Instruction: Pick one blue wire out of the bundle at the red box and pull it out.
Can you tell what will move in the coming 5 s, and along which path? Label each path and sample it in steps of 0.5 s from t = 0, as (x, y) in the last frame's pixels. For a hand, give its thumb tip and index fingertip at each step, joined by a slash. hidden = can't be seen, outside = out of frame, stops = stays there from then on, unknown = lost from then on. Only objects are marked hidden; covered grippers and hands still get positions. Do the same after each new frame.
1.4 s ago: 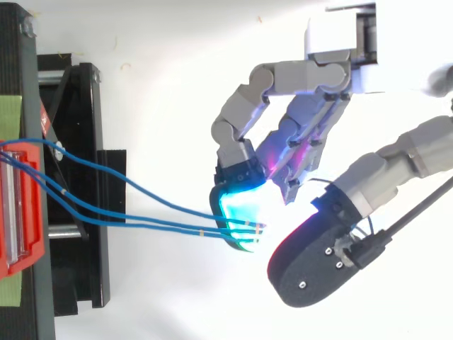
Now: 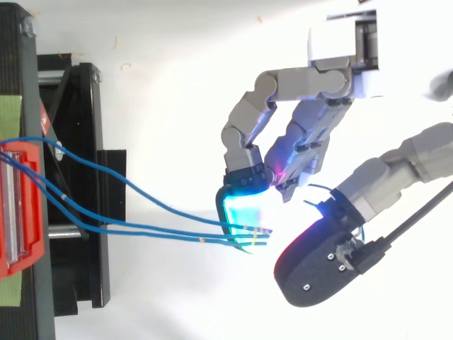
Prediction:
blue wire: (163, 205) (163, 199) (163, 193) (162, 188) (154, 186) (129, 191) (111, 193) (107, 190) (106, 191) (108, 191) (114, 187)
blue wire: (170, 231) (170, 225) (170, 219) (168, 213) (155, 211) (113, 216) (88, 217) (85, 214) (85, 215) (87, 215) (93, 208)
blue wire: (166, 237) (165, 231) (164, 225) (161, 220) (149, 219) (113, 225) (92, 227) (91, 226) (92, 226) (95, 226) (99, 227)
five-fingered robot hand: (275, 276)/(259, 249) (275, 263)/(260, 242) (274, 251)/(260, 235) (273, 237)/(258, 223) (266, 214)/(247, 195) (253, 194)/(242, 179) (213, 190)/(206, 172) (132, 210)/(125, 179) (111, 252)/(98, 214) (112, 288)/(93, 247) (133, 278)/(117, 245)

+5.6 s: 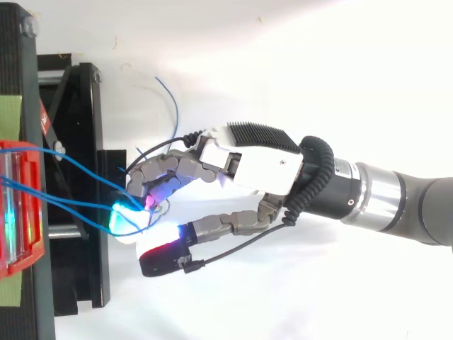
blue wire: (116, 186) (117, 184) (118, 183) (116, 181) (110, 177) (130, 159) (166, 147) (193, 158) (208, 166) (208, 163) (201, 157)
blue wire: (93, 205) (94, 201) (95, 196) (94, 191) (90, 186) (88, 179) (91, 179) (91, 183) stops
blue wire: (101, 227) (101, 223) (101, 219) (101, 216) (102, 213) (130, 191) (170, 181) (197, 191) (212, 195) (212, 192) (205, 188)
five-fingered robot hand: (138, 254)/(128, 240) (142, 244)/(134, 231) (147, 233)/(140, 221) (152, 230)/(145, 220) (157, 239)/(148, 233) (197, 216)/(186, 217) (263, 194)/(254, 196) (301, 198)/(290, 195) (319, 204)/(305, 195) (321, 198)/(310, 191) (312, 188)/(305, 185)

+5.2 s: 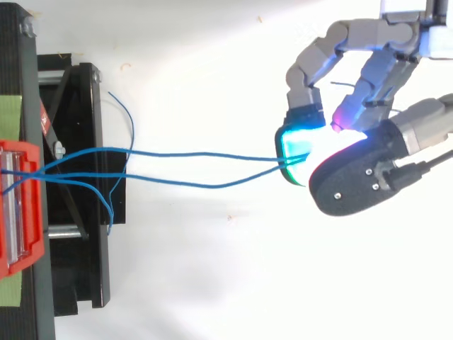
blue wire: (198, 154) (188, 138) (178, 131) (176, 130) (175, 129) (173, 128) (174, 127) (177, 132) (179, 134) (179, 132) (177, 129)
blue wire: (91, 186) (93, 176) (93, 171) stops
blue wire: (202, 186) (194, 179) (187, 186) (186, 193) (186, 193) (184, 193) (185, 186) (189, 181) (195, 191) (151, 213) (86, 243)
five-fingered robot hand: (309, 184)/(304, 183) (273, 186)/(276, 173) (251, 180)/(256, 174) (251, 186)/(256, 176) (263, 197)/(258, 175) (271, 201)/(256, 173) (261, 192)/(258, 173) (253, 179)/(261, 173) (257, 185)/(261, 175) (267, 192)/(258, 175) (270, 191)/(254, 172)

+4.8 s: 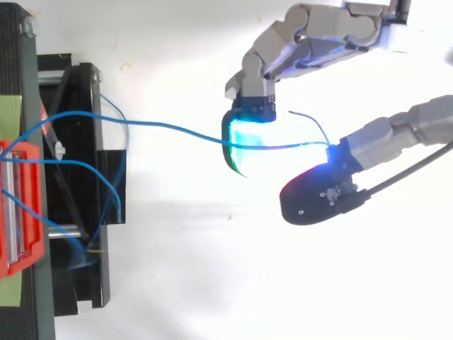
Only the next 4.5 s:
blue wire: (177, 128) (178, 130) (182, 134) (185, 143) (175, 160) (164, 177) (149, 194) (151, 188) stops
blue wire: (81, 237) (90, 248) (89, 246) (89, 246) (89, 246) (89, 245) (91, 239) stops
five-fingered robot hand: (279, 196)/(252, 173) (257, 180)/(256, 171) (245, 157)/(258, 171) (239, 167)/(254, 175) (211, 185)/(228, 189) (183, 202)/(203, 202) (165, 222)/(183, 220) (166, 214)/(185, 212) stops

